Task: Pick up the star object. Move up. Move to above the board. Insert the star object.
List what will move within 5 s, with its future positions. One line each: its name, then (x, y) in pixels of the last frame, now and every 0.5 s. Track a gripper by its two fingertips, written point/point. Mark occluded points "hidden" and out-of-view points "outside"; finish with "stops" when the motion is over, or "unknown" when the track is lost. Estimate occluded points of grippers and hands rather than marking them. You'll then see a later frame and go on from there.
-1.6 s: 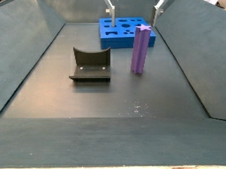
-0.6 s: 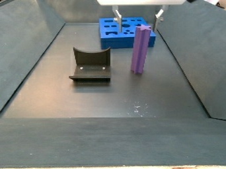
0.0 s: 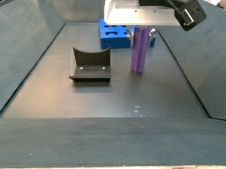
purple star peg: (140, 49) (139, 48) (139, 47) (140, 40) (142, 32) (140, 20) (137, 8) (134, 0) hidden hidden hidden
gripper: (132, 44)/(148, 44) (134, 46)/(146, 46) (132, 43)/(144, 43) (133, 43)/(145, 43) (136, 28)/(149, 28) (133, 13)/(148, 13) outside outside outside outside outside

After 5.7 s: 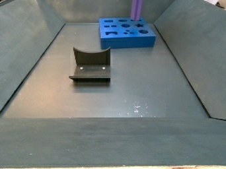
purple star peg: (137, 1) (141, 5) (143, 8) (142, 9) (141, 11) (140, 12) (140, 13) (140, 15) (140, 15) (141, 16) (139, 17)
blue board with shaped holes: (127, 32) (127, 32) (127, 32) (126, 32) (126, 33) (125, 33) (125, 33) (124, 34) stops
gripper: outside (138, 2)/(147, 2) (138, 3)/(147, 3) (138, 5)/(146, 5) (137, 6)/(145, 6) (136, 8)/(145, 8) (135, 9)/(144, 10) (135, 11)/(144, 11) (135, 11)/(144, 12) stops

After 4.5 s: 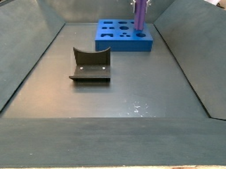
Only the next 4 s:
purple star peg: (141, 16) (139, 17) (137, 18) (136, 20) (136, 22) stops
blue board with shaped holes: (124, 35) (123, 35) (121, 35) (121, 36) stops
gripper: (135, 12)/(144, 12) (134, 12)/(143, 13) (132, 14)/(140, 15) (129, 17)/(138, 17) (131, 19)/(140, 20) stops

